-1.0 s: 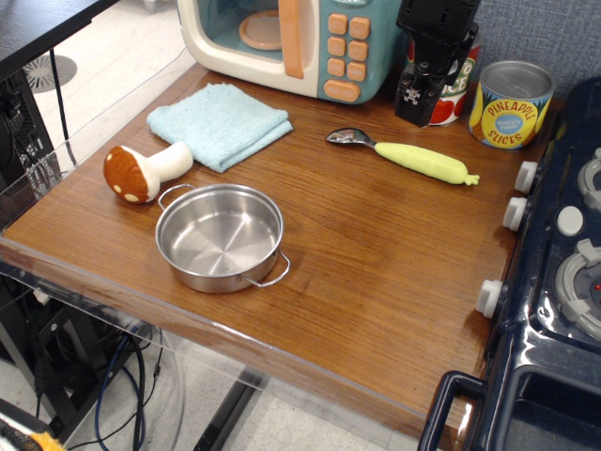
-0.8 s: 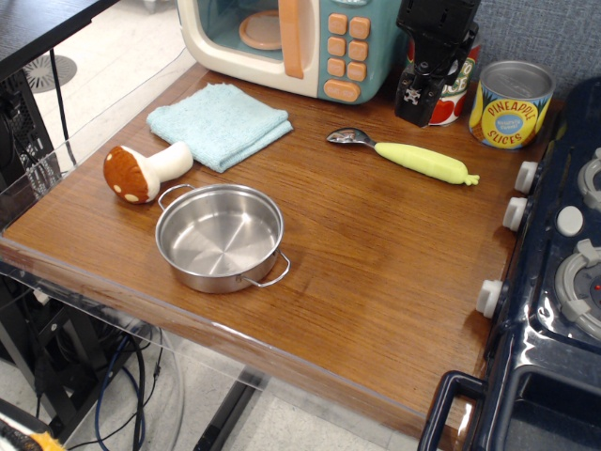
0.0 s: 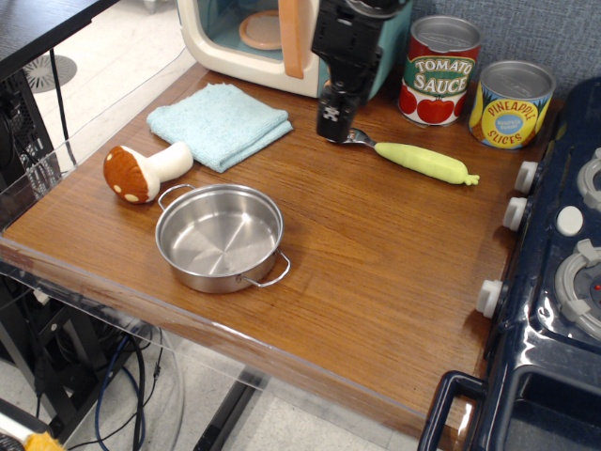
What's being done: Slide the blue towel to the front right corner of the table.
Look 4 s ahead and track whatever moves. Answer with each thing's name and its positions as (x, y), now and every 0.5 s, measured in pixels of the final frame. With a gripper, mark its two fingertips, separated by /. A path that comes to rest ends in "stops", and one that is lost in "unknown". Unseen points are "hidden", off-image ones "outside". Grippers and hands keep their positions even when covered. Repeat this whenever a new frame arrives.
light blue towel: (220, 126) (220, 126) (220, 126) (220, 126) (220, 126) (301, 169) (371, 225) (389, 244) (393, 249)
black robot gripper: (331, 139)/(335, 133) (255, 116)/(258, 110) (219, 120)/(219, 113) (224, 141)/(223, 133) (226, 147)/(225, 139) (303, 191)/(303, 182) (370, 251)/(369, 241) (385, 258)/(384, 248) (388, 243)/(388, 234)

